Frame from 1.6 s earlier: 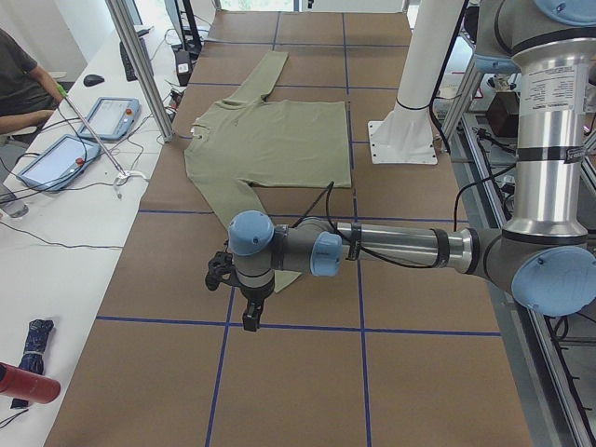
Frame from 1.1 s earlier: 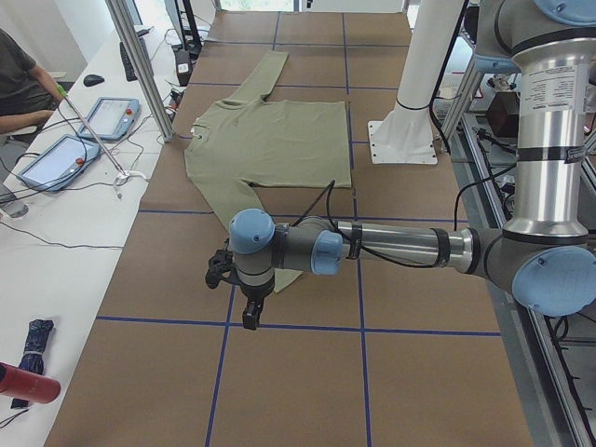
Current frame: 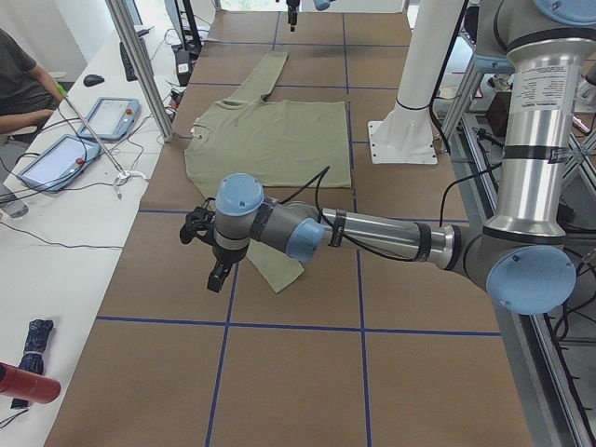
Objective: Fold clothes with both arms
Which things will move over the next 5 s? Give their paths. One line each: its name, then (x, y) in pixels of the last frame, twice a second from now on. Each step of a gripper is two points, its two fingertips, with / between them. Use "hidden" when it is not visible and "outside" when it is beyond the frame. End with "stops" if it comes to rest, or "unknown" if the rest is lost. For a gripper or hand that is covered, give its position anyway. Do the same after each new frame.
robot's right gripper: (293, 32)/(291, 24) (288, 43)/(285, 36) (284, 53)/(281, 46) (284, 59)/(281, 52) (282, 58)/(279, 51) (278, 53)/(276, 46) (279, 55)/(277, 48) (280, 56)/(278, 49) (279, 55)/(279, 53) (278, 54)/(277, 54) (267, 52)/(267, 52)

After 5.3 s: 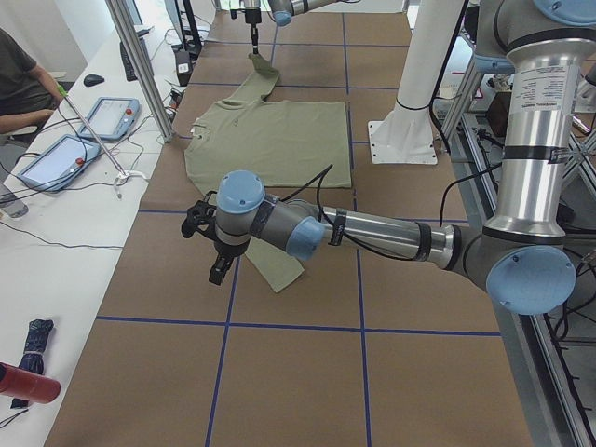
robot's left gripper: (219, 279)/(235, 250) (220, 281)/(235, 252) (220, 283)/(236, 254) (221, 284)/(236, 255) (221, 285)/(236, 256) (217, 294)/(233, 265) (226, 297)/(234, 268) (258, 295)/(258, 267) (279, 288)/(275, 263) (288, 287)/(283, 263) (290, 291)/(285, 268)
robot's right gripper: (257, 55)/(257, 55) (240, 77)/(240, 77) (231, 108)/(231, 108) (242, 131)/(242, 131) (254, 150)/(253, 147) (255, 151)/(252, 140) (251, 106)/(251, 94) (255, 62)/(253, 49) (263, 43)/(259, 33) stops

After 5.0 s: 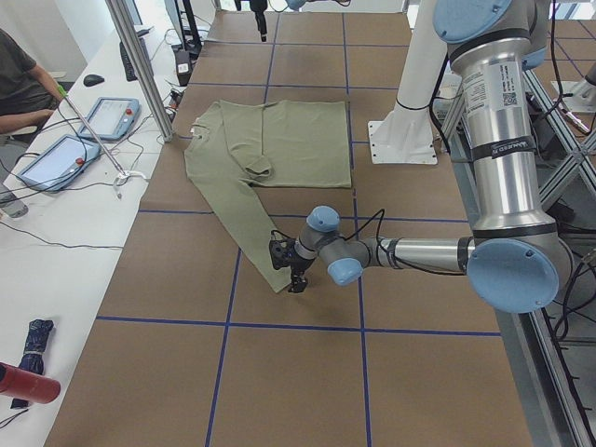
olive green long-sleeve shirt: (260, 161) (260, 161) (260, 161) (260, 161) (257, 159) (256, 155) (258, 150) (260, 148) (263, 146) stops
robot's left gripper: (290, 291)/(285, 268) (290, 291)/(285, 271) (288, 285)/(286, 278) (286, 276)/(286, 275) (275, 236)/(275, 235) (253, 173)/(253, 172) (248, 111)/(247, 110) (253, 93)/(252, 92) (261, 92)/(261, 91) (269, 93)/(268, 91) (272, 104)/(267, 88)
robot's right gripper: (265, 42)/(261, 32) (265, 42)/(261, 32) (265, 42)/(262, 32) (265, 42)/(262, 32) (266, 37)/(264, 27) (270, 31)/(268, 21) (276, 26)/(273, 17) stops

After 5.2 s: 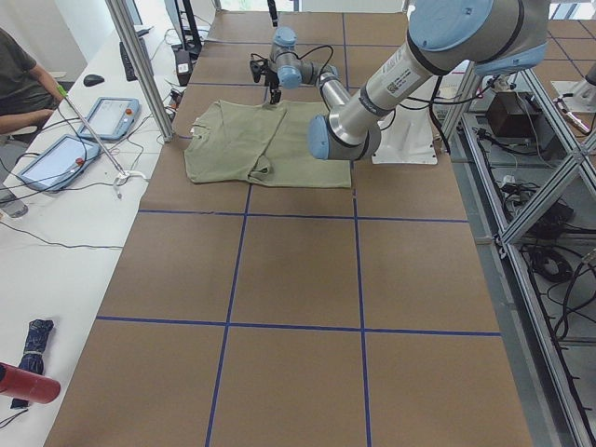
robot's left gripper: (273, 109)/(269, 92) (280, 130)/(280, 113) (290, 156)/(294, 139) (297, 171)/(301, 153) (297, 170)/(302, 152) (296, 167)/(301, 150) (296, 165)/(300, 147) (296, 165)/(301, 147) (296, 165)/(301, 147) (296, 165)/(300, 147) (298, 173)/(301, 154)
robot's right gripper: (276, 28)/(273, 19) (284, 40)/(282, 31) (300, 64)/(299, 56) (319, 85)/(320, 76) (334, 98)/(334, 88) (340, 104)/(340, 94) (342, 107)/(342, 96) (341, 109)/(342, 98) (341, 108)/(341, 100) (341, 105)/(341, 105) (341, 103)/(341, 102)

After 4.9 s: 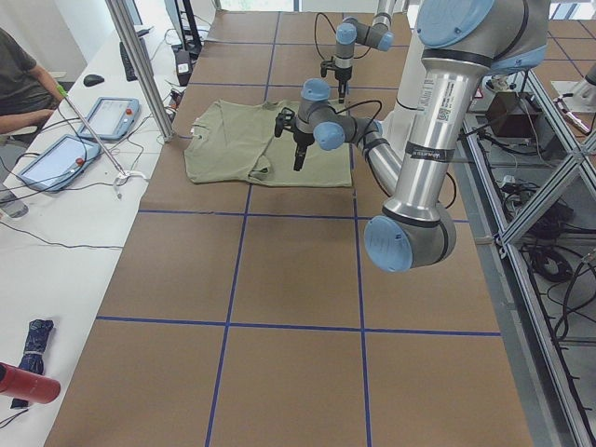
olive green long-sleeve shirt: (265, 145) (266, 144) (267, 143) (267, 142) (267, 142) (267, 142) (268, 141) (269, 139) (275, 138) (281, 136) (281, 136)
robot's left gripper: (297, 170)/(300, 152) (321, 182)/(319, 163) (341, 187)/(338, 170) (350, 189)/(347, 174) (348, 189)/(346, 180) (347, 189)/(345, 182) (346, 183)/(346, 182) (348, 174)/(348, 174) (363, 158)/(363, 157) (372, 144)/(371, 143) (335, 140)/(335, 140)
robot's right gripper: (341, 103)/(341, 103) (340, 98)/(340, 97) (337, 95)/(338, 95) (337, 95)/(337, 94) (336, 93)/(336, 93) (335, 93)/(335, 92) (335, 92)/(335, 92) (336, 83)/(336, 83) (355, 68)/(355, 68) (354, 66)/(354, 66) (319, 71)/(319, 71)

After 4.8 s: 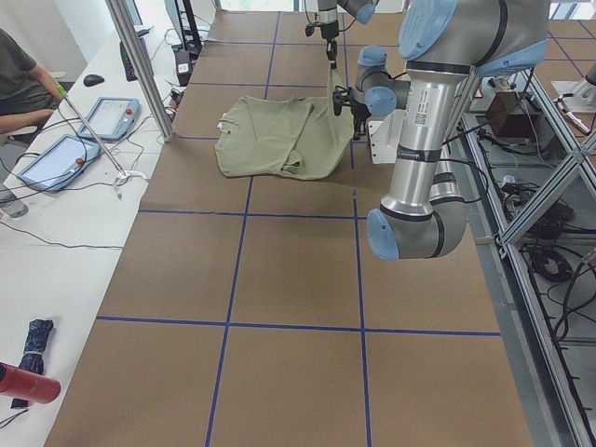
olive green long-sleeve shirt: (284, 135) (277, 136) (269, 138) (263, 139) stops
robot's left gripper: (356, 140)/(355, 140) (314, 140)/(314, 139) (281, 144)/(281, 144) (254, 155)/(254, 155) (242, 167)/(242, 167) (237, 169)/(237, 168) (233, 166)/(233, 166) (231, 163)/(231, 162) (232, 162)/(230, 148) (236, 153)/(233, 136) (238, 151)/(235, 135)
robot's right gripper: (334, 69)/(335, 69) (301, 70)/(301, 70) (271, 74)/(271, 74) (255, 79)/(255, 78) (249, 83)/(249, 83) (245, 82)/(245, 82) (242, 83)/(243, 82) (242, 84)/(244, 82) (247, 88)/(254, 81) (276, 94)/(281, 86) (287, 100)/(291, 92)

